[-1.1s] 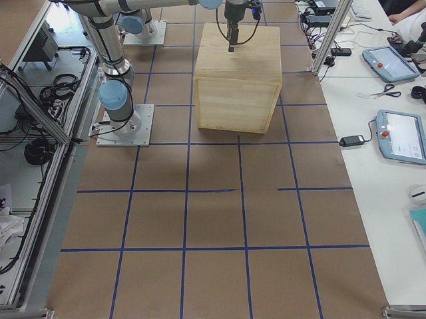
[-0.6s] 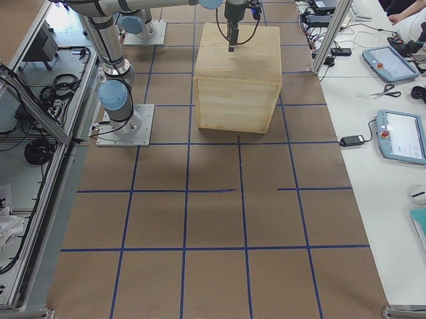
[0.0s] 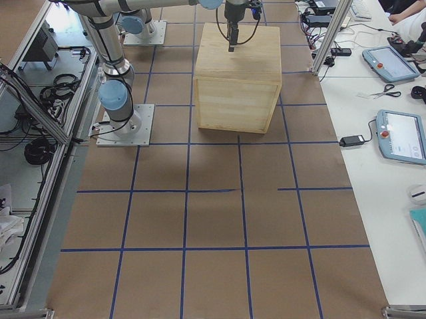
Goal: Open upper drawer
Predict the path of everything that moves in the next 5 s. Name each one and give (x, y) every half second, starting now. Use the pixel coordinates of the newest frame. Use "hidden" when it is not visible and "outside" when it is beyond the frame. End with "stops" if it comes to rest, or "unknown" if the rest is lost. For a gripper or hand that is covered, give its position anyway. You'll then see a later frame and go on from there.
wooden upper drawer: hidden hidden hidden hidden hidden hidden hidden (240, 51) (241, 43) (241, 34) (242, 27)

